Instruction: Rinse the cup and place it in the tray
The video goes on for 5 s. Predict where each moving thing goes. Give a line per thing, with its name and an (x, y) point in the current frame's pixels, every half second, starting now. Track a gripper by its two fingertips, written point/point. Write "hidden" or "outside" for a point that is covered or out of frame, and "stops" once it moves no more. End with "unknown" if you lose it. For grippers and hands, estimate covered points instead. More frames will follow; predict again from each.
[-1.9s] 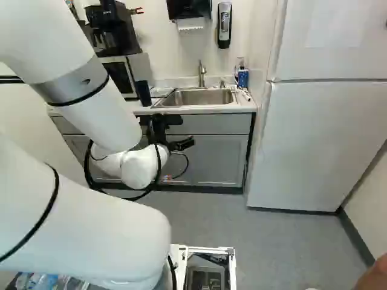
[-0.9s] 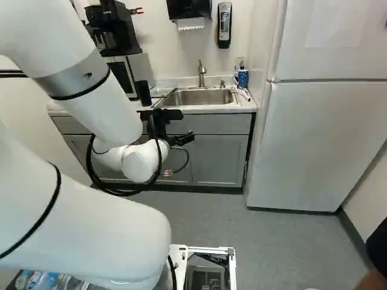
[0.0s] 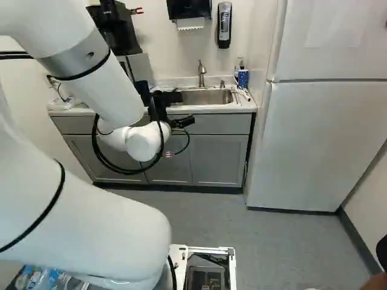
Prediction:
black robot gripper: (162, 115)/(192, 117) (162, 107)/(192, 109) (162, 100)/(192, 102) (162, 94)/(192, 95) (162, 88)/(192, 89) (162, 83)/(192, 84) (162, 78)/(192, 80) (162, 74)/(192, 75) (162, 68)/(192, 69) (162, 62)/(192, 63) (162, 56)/(192, 57)

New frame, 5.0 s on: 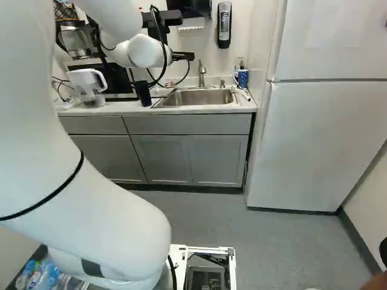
dark blue cup: (143, 94) (143, 94) (140, 95) (131, 98) (128, 100) (127, 102) (127, 104) (125, 106) (122, 108) stops
metal faucet lever: (200, 64) (200, 64) (199, 64) (194, 64) (196, 65) (201, 66) (207, 67) (209, 67) stops
black robot gripper: (162, 56)/(192, 57) (162, 56)/(192, 57) (162, 56)/(192, 57) (162, 56)/(192, 57) (162, 56)/(192, 57) (162, 56)/(192, 57) (162, 56)/(192, 57) (163, 56)/(193, 57) (164, 56)/(193, 57) (167, 57)/(195, 58) (172, 60)/(199, 61)

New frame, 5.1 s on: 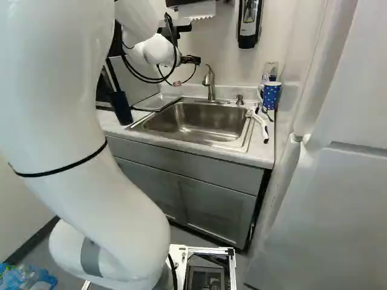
black robot gripper: (173, 60)/(200, 62) (178, 64)/(203, 65) (183, 65)/(207, 67) (185, 63)/(209, 64) (185, 59)/(209, 60) (184, 59)/(210, 60) (184, 59)/(212, 61) (186, 62)/(216, 63) (187, 72)/(219, 73) (187, 85)/(218, 87) (183, 100)/(215, 102)

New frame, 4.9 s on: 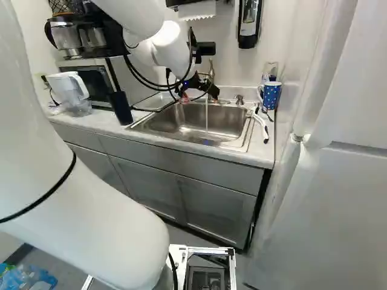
black robot gripper: (184, 98)/(216, 100) (181, 108)/(212, 110) (171, 108)/(201, 110) (161, 109)/(191, 109) (150, 109)/(181, 109) (139, 111)/(170, 109) (129, 112)/(160, 109) (118, 113)/(150, 109) (111, 111)/(143, 107) (109, 105)/(141, 102) (107, 101)/(139, 98)

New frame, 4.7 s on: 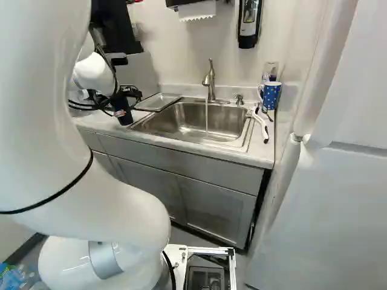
dark blue cup: (121, 108) (121, 108) (121, 108) (121, 108) (121, 108) (121, 108) (121, 108) (122, 107) (124, 106) (133, 97) (144, 95)
black robot gripper: (108, 103)/(140, 100) (107, 99)/(138, 96) (106, 95)/(137, 93) (106, 98)/(137, 96) (108, 100)/(138, 98) (109, 103)/(138, 100) (110, 105)/(138, 103) (112, 105)/(136, 102) (114, 104)/(134, 102) (123, 95)/(143, 94) (134, 94)/(154, 92)

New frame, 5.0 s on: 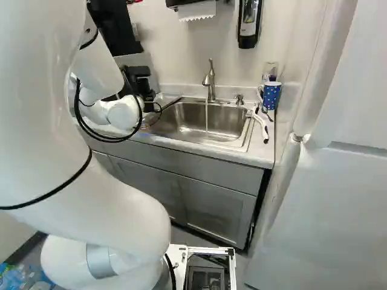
dark blue cup: (144, 95) (154, 94) (164, 93) (174, 93) (183, 97) (193, 104) (199, 109) (203, 110) (207, 110) stops
black robot gripper: (134, 94)/(154, 92) (144, 93)/(164, 92) (155, 92)/(173, 91) (164, 91)/(183, 90) (174, 95)/(193, 94) (184, 102)/(202, 102) (190, 108)/(208, 108) (194, 108)/(212, 108) (198, 108)/(216, 109) stops

